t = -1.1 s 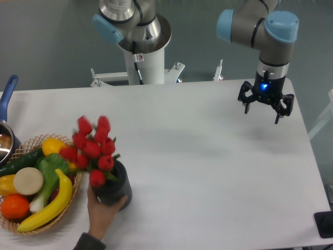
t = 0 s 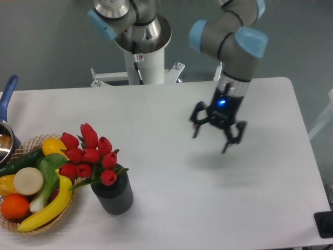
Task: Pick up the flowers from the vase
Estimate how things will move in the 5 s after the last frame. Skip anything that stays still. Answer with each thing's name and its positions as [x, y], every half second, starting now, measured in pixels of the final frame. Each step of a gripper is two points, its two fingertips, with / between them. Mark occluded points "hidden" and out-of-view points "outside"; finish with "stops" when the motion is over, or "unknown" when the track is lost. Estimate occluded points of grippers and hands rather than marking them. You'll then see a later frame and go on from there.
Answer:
bunch of red tulips: [92, 158] [92, 158] [92, 158] [89, 159] [90, 163] [100, 165] [110, 160] [134, 150] [170, 138] [215, 135] [260, 143]
gripper: [222, 152]/[195, 138] [158, 167]/[134, 143] [122, 171]/[103, 145] [106, 179]/[90, 151] [96, 173]/[94, 171] [105, 171]/[105, 171] [108, 169]/[108, 169] [116, 153]/[116, 153] [135, 147]/[135, 147] [198, 143]/[198, 143] [253, 147]/[253, 147]

